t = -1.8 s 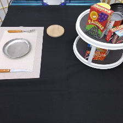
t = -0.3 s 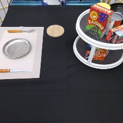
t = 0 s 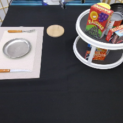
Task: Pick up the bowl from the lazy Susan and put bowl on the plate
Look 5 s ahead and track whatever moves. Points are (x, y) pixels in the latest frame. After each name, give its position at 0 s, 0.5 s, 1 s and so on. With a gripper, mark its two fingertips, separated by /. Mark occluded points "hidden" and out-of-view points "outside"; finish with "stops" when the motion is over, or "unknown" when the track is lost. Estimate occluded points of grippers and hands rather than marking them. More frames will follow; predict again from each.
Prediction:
black bowl: (120, 11) (120, 11) (120, 11) (120, 11) (120, 11) (119, 11) (114, 10) (106, 9) (103, 9) stops
red raisins box: (99, 22) (99, 22) (99, 22) (99, 22) (99, 22) (99, 22) (105, 24) (116, 27) (120, 26) stops
green canister with yellow lid: (101, 16) (101, 16) (101, 16) (101, 16) (101, 16) (100, 16) (101, 18) (105, 21) (108, 22) stops
gripper: (66, 9)/(81, 4) (70, 13)/(84, 6) (73, 18)/(86, 11) (73, 19)/(86, 12) (73, 21)/(85, 14) (73, 25)/(85, 19) (73, 29)/(86, 23) (75, 36)/(88, 30) (75, 37)/(88, 30) (72, 26)/(85, 18) (69, 21)/(81, 13)

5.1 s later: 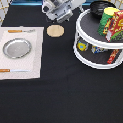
black bowl: (103, 9) (103, 9) (102, 10) (99, 11) (95, 12) (92, 14) (91, 16) stops
red raisins box: (120, 26) (120, 26) (120, 27) (121, 27) (122, 28) hidden hidden hidden hidden hidden hidden
green canister with yellow lid: (108, 22) (108, 22) (109, 22) (111, 22) (114, 22) (117, 21) (119, 21) stops
gripper: (69, 20)/(81, 13) (72, 20)/(83, 14) (72, 23)/(84, 17) (72, 26)/(83, 20) (71, 31)/(83, 25) (74, 37)/(86, 31) (75, 39)/(88, 32) (70, 32)/(83, 24) (69, 22)/(83, 12) (68, 17)/(82, 8) (68, 13)/(82, 5)

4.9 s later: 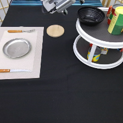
black bowl: (91, 16) (91, 16) (91, 16) (91, 16) (92, 15) (92, 13) (80, 10) (61, 14) (44, 22) (31, 28) (22, 32)
gripper: (67, 13)/(81, 4) (74, 16)/(89, 9) (73, 17)/(87, 11) (72, 18)/(84, 14) (78, 16)/(81, 15) (80, 13)/(80, 13) (67, 9)/(67, 9) (49, 13)/(49, 13) (35, 20)/(35, 20) (23, 24)/(23, 24) (16, 27)/(16, 27)

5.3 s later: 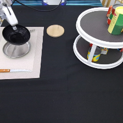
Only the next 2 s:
black bowl: (16, 35) (12, 38) (15, 42) (16, 44) (15, 45)
gripper: (15, 30)/(15, 30) (13, 31)/(13, 31) (18, 36)/(18, 36) (19, 39)/(19, 39) (19, 34)/(18, 37)

